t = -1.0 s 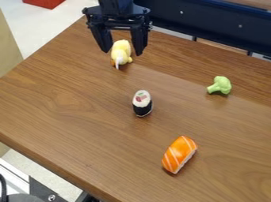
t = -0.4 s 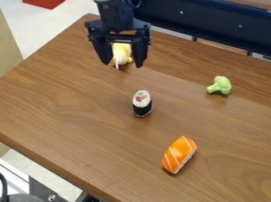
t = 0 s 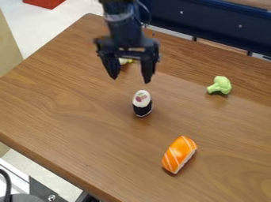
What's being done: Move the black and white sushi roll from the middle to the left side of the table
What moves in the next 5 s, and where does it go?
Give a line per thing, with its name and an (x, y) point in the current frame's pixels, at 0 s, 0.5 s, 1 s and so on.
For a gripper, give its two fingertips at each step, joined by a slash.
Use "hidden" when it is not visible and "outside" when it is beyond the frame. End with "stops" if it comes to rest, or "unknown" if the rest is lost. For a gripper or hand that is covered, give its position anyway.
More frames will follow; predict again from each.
black and white sushi roll: (142, 103) (142, 103) (142, 102) (140, 103) (138, 102) (133, 98) (123, 78) (90, 64) (56, 64) (54, 74) (52, 85)
black robot gripper: (114, 79)/(147, 83) (128, 92)/(161, 97) (130, 98)/(163, 106) (127, 102)/(159, 110) (125, 103)/(154, 110) (123, 100)/(146, 105) (113, 83)/(135, 86) (79, 69)/(103, 71) (46, 68)/(69, 70) (43, 79)/(67, 82) (41, 90)/(65, 94)

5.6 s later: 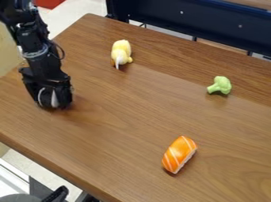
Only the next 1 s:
black robot gripper: (38, 103)/(63, 108) (42, 81)/(71, 83) (65, 55)/(97, 55)

